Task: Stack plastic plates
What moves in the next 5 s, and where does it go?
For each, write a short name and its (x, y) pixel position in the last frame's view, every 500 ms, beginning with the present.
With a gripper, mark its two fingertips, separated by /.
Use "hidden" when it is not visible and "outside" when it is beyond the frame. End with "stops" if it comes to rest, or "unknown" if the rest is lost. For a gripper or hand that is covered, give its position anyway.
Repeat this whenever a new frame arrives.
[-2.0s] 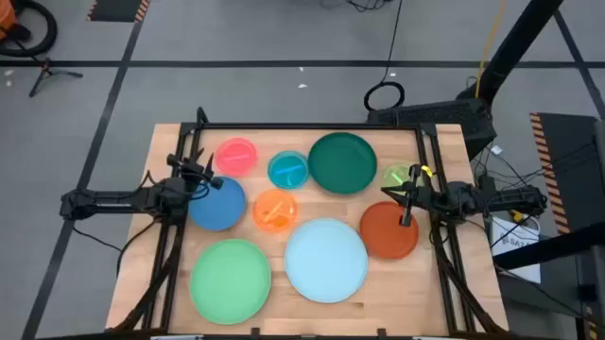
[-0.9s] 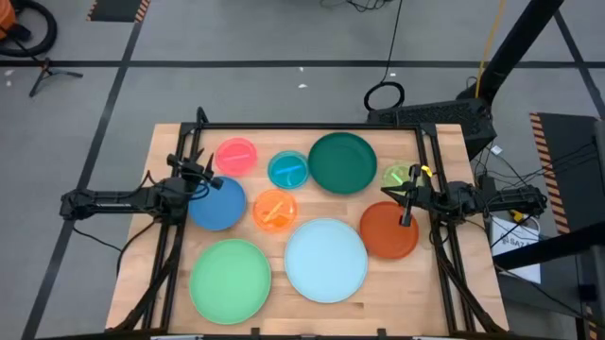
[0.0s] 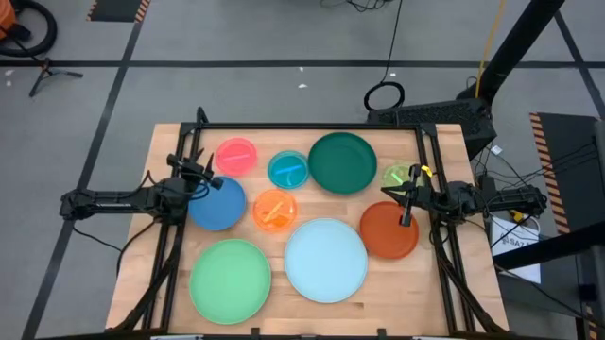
robot's left gripper: (205, 149)/(214, 154) (205, 149)/(214, 154) (205, 149)/(214, 154) (222, 155)/(227, 158) (222, 148)/(228, 154) (208, 138)/(215, 141) (203, 129)/(211, 134) stops
robot's right gripper: (381, 190)/(382, 189) (382, 189)/(382, 189) (386, 184)/(386, 184) (387, 181)/(387, 180) (370, 178)/(370, 177) (343, 181)/(344, 180) (332, 178)/(332, 178) (332, 180)/(332, 179) (328, 188)/(331, 181) (329, 197)/(333, 186) (331, 195)/(333, 190)

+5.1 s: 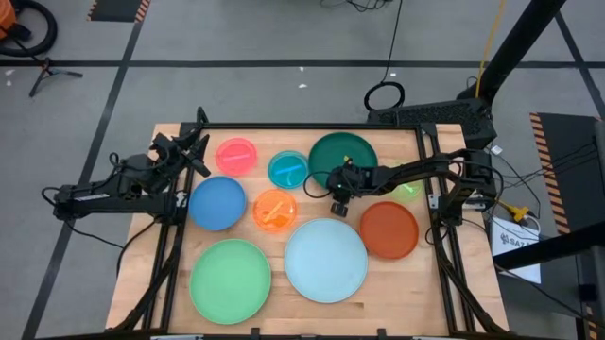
dark green plate: (342, 162) (344, 163) (334, 172) (327, 200) (322, 232) (321, 252) (325, 253) stops
robot's left gripper: (203, 130)/(211, 135) (203, 130)/(211, 135) (203, 130)/(211, 135) (203, 130)/(211, 135) (208, 133)/(215, 139) (208, 133)/(215, 139) (208, 133)/(215, 139) (208, 133)/(214, 139) (213, 137)/(218, 143) (229, 161)/(229, 170) (258, 187)/(257, 197)
robot's right gripper: (331, 194)/(332, 191) (334, 188)/(334, 187) (327, 198)/(327, 198) (321, 242)/(321, 242) (329, 280)/(329, 280) (337, 282)/(337, 282) (340, 287)/(339, 284) (341, 290)/(338, 281) (339, 285)/(337, 275) (343, 252)/(343, 244) (345, 231)/(346, 225)

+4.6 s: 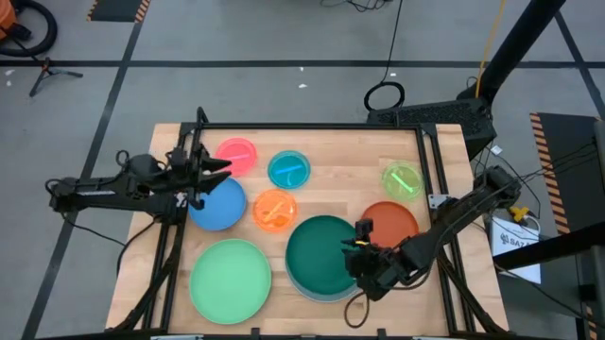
robot's left gripper: (234, 164)/(234, 174) (263, 192)/(262, 202) (240, 211)/(242, 220) (235, 223)/(236, 233) (236, 228)/(237, 238) (238, 230)/(239, 240) (238, 231)/(239, 239) (238, 235)/(239, 238) (240, 232)/(241, 242) (245, 234)/(245, 244) (245, 235)/(245, 245)
robot's right gripper: (342, 248)/(342, 241) (347, 224)/(348, 219) (357, 207)/(357, 201) (357, 208)/(357, 202) stops

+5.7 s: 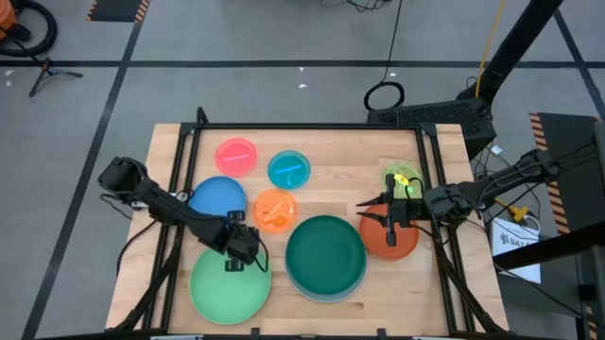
light green plate: (231, 281) (235, 287) (237, 285) (249, 272) (277, 249) (301, 239) (311, 241) (316, 242) (319, 245) (318, 247) (323, 252)
robot's left gripper: (246, 237)/(245, 247) (244, 244)/(243, 250) (235, 244)/(235, 245) (235, 232)/(235, 233) (255, 211)/(256, 211) (274, 210)/(274, 211) (286, 215)/(286, 216) (287, 218)/(287, 219) (287, 220)/(288, 221) stops
robot's right gripper: (357, 212)/(357, 206) (357, 212)/(357, 206) (357, 212)/(357, 206) (357, 211)/(357, 205) (358, 211)/(358, 205) (367, 202)/(367, 196) stops

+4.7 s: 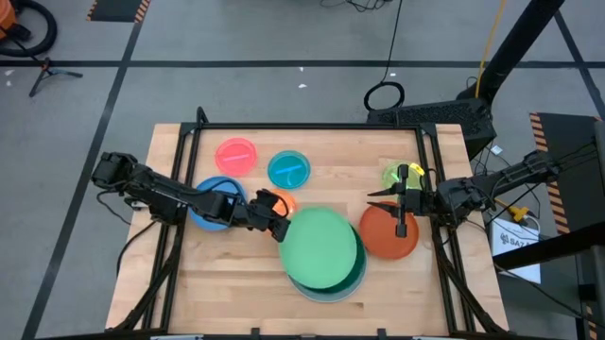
medium blue plate: (216, 203) (216, 203) (216, 203) (216, 203) (216, 203) (216, 203) (216, 203) (216, 201) (217, 200) (233, 196) (271, 202)
robot's left gripper: (287, 220)/(291, 223) (286, 215)/(291, 222) (278, 198)/(281, 209) (256, 184)/(259, 195) (234, 209)/(236, 219) (227, 219)/(229, 229) (225, 219)/(227, 228) (226, 221)/(228, 227) (227, 223)/(227, 224) (240, 222)/(240, 223) (269, 231)/(269, 232)
robot's right gripper: (368, 202)/(368, 196) (368, 201)/(368, 195) (361, 198)/(362, 192) (348, 197)/(349, 193) (355, 213)/(357, 208) (356, 218)/(357, 213) (356, 215)/(357, 210) (356, 213)/(357, 208) (354, 211)/(355, 206) (347, 213)/(348, 207) (353, 226)/(353, 220)

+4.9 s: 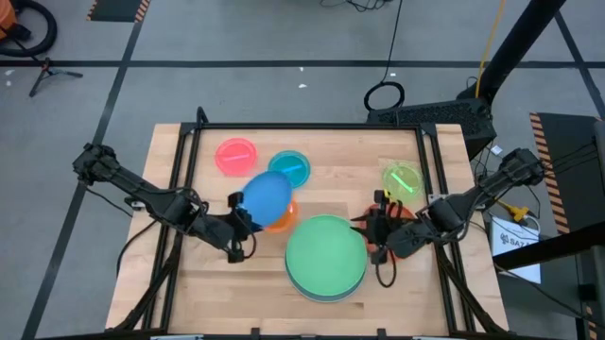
medium blue plate: (265, 199) (294, 211) (313, 220) (322, 238) (323, 244) (323, 245) (322, 247) stops
robot's left gripper: (263, 229)/(263, 229) (288, 241)/(288, 241) (306, 250)/(306, 251) (313, 266)/(313, 267) (313, 268)/(312, 270) (313, 266)/(312, 270) (315, 259)/(311, 273) (303, 238)/(300, 252) (287, 210)/(287, 225) (265, 193)/(267, 208) (244, 168)/(250, 182)
robot's right gripper: (351, 225)/(352, 220) (354, 233)/(354, 227) (362, 246)/(361, 240) (368, 250)/(367, 244) (367, 250)/(367, 244) (367, 250)/(367, 244) (367, 246)/(366, 240) (363, 234)/(364, 228) (371, 206)/(374, 202) (369, 193)/(371, 189) (362, 196)/(363, 191)

